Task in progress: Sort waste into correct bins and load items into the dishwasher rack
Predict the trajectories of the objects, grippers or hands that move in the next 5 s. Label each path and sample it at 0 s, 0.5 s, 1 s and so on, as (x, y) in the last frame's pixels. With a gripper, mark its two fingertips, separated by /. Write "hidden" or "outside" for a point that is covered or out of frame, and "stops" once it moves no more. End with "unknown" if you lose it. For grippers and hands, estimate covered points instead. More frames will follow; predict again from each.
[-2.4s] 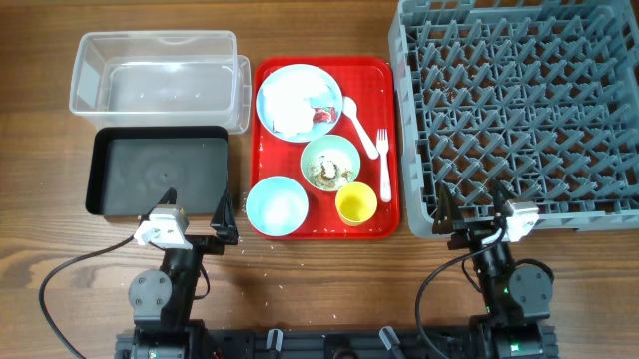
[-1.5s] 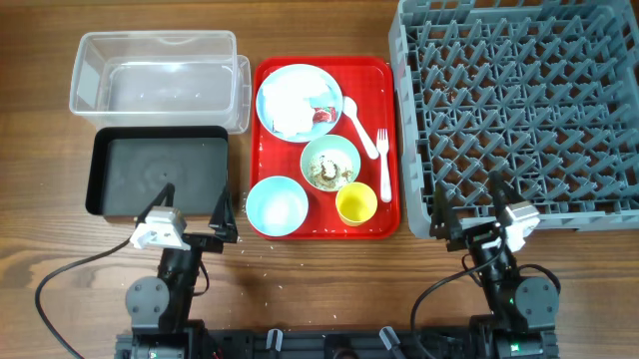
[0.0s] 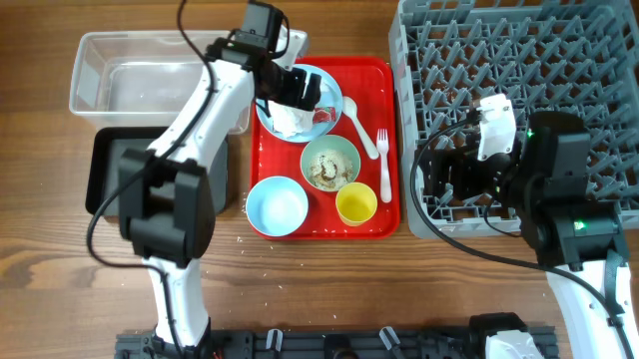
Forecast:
white crumpled napkin: (294, 108) (300, 106) (284, 94) (209, 90) (194, 83) stops
red wrapper: (308, 118) (312, 118) (314, 120) (314, 120) (313, 120) (313, 120) (302, 113) (249, 99) (196, 86) stops
robot's left gripper: (280, 87)/(320, 98) (298, 105)/(308, 109) (283, 80)/(283, 80) (188, 57)/(206, 55) (271, 53)/(309, 74) (298, 94)/(320, 119) (306, 110)/(314, 118) (266, 58)/(266, 58) (170, 82)/(212, 75) (274, 119)/(319, 120) (323, 189)/(358, 200)
robot's right gripper: (418, 153)/(466, 139) (418, 153)/(465, 139) (418, 153)/(465, 139) (418, 153)/(465, 139) (417, 153)/(465, 139) (417, 153)/(465, 140) (413, 153)/(459, 142) (413, 153)/(459, 142) (413, 153)/(459, 142) (428, 143)/(475, 137) (485, 145)/(540, 151)

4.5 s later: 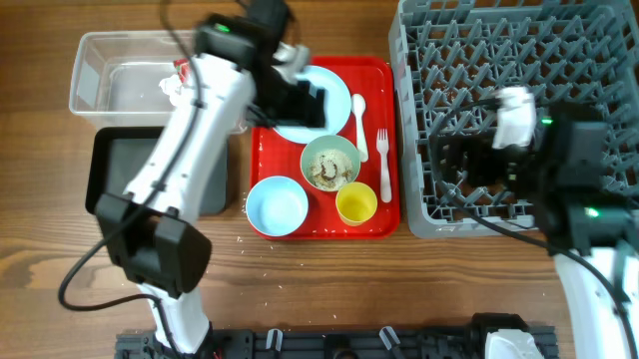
yellow cup: (356, 203) (356, 203) (367, 203) (355, 140) (356, 111) (388, 130) (427, 158) (455, 179) (451, 179) stops
robot's left gripper: (285, 126)/(329, 129) (324, 191)/(359, 202) (343, 199)/(343, 199) (331, 133)/(331, 133) (334, 118)/(334, 118) (337, 119)/(337, 119) (305, 126)/(322, 123) (263, 117)/(287, 118) (284, 123)/(305, 126) (354, 155)/(379, 162) (357, 168)/(357, 169)
robot's right gripper: (437, 138)/(485, 134) (485, 146)/(539, 152) (481, 145)/(534, 153) (440, 140)/(471, 132) (392, 126)/(397, 96) (360, 119)/(364, 101) (435, 117)/(455, 120) (448, 177)/(479, 187) (441, 143)/(492, 156) (492, 105)/(543, 127) (491, 109)/(543, 129)

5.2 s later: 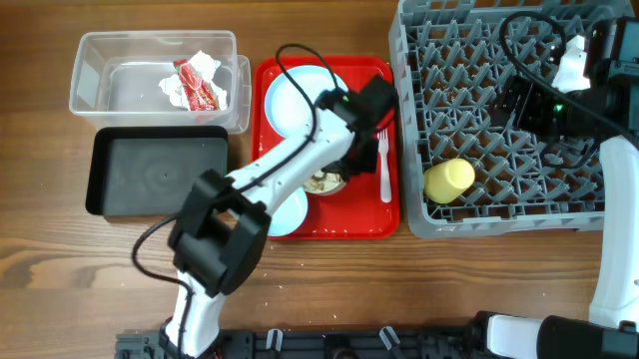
green bowl: (324, 168) (266, 157) (207, 147) (174, 142) (207, 136) (294, 146) (337, 167) (335, 165) (348, 143) (428, 40) (452, 12)
robot's left gripper: (351, 170)/(351, 170) (234, 128)/(234, 128) (180, 135)/(180, 135) (161, 124)/(161, 124) (175, 122)/(175, 122) (333, 150)/(333, 150) (321, 161)/(348, 168) (179, 111)/(206, 94) (176, 116)/(212, 93) (171, 120)/(217, 91) (171, 120)/(217, 91)
robot's right gripper: (491, 109)/(543, 128) (491, 107)/(543, 127) (491, 106)/(544, 126) (491, 107)/(544, 125) (491, 107)/(544, 125) (491, 107)/(544, 125) (467, 101)/(517, 116) (346, 145)/(380, 144) (361, 164)/(361, 164) (476, 48)/(476, 49) (479, 7)/(479, 7)

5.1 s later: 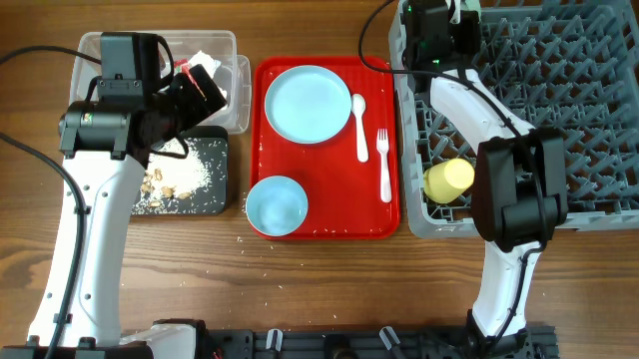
green bowl: (454, 10) (438, 37) (430, 50) stops
light blue bowl: (277, 205) (277, 205) (277, 205) (283, 204) hidden hidden (467, 93) (454, 106) (432, 128) stops
light blue plate: (308, 104) (308, 104) (308, 104) (308, 104) (308, 104) (308, 104) (308, 104) (308, 104) (308, 104) (307, 107) (305, 120)
robot's right gripper: (476, 16)/(476, 16) (418, 51)/(442, 41) (345, 95)/(392, 84) (293, 206)/(319, 204) (377, 144)/(377, 144) (506, 110)/(506, 110) (494, 91)/(494, 91) (452, 115)/(470, 110) (370, 77)/(424, 71) (335, 117)/(355, 125) (345, 132)/(345, 132)

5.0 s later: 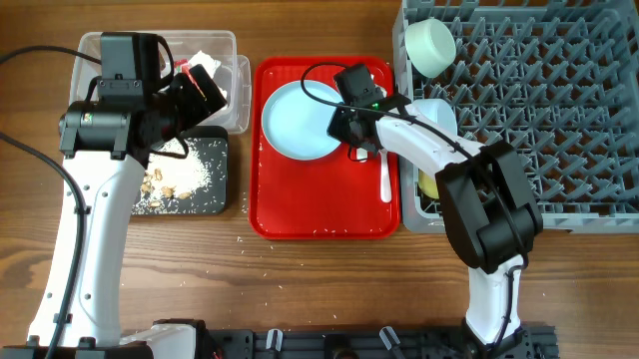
light blue plate: (305, 120) (375, 98) (485, 64) (489, 84) (500, 97) (502, 96) (504, 92) (533, 67) (536, 50) (493, 61) (487, 66)
robot's right gripper: (345, 132)/(345, 132) (475, 28)/(476, 29) (549, 53)/(550, 53) (523, 63)/(529, 62) (512, 99)/(542, 115) (532, 121)/(551, 140) (531, 126)/(531, 126) (608, 79)/(608, 79) (580, 41)/(581, 41) (539, 58)/(548, 56) (443, 51)/(498, 50)

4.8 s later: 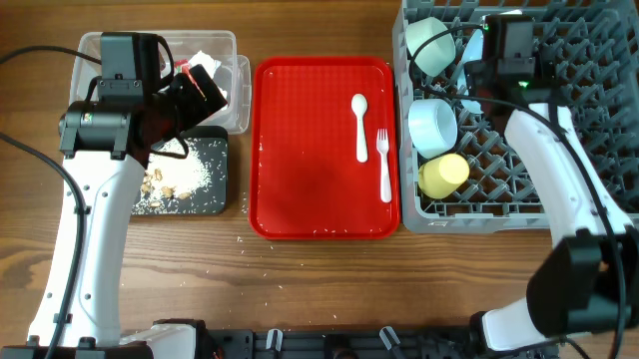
white plastic spoon: (360, 127) (360, 127) (360, 127) (347, 122) (349, 121) (498, 125) (493, 136) (488, 148) hidden hidden (487, 151)
robot's right gripper: (489, 73)/(543, 63) (336, 80)/(380, 86) (339, 102)/(377, 112) (353, 106)/(358, 107) (353, 103)/(354, 103) (514, 103)/(515, 103) (508, 105)/(516, 111) (345, 136)/(370, 136) (363, 162)/(386, 161) (369, 160)/(381, 160) (372, 152)/(374, 152)

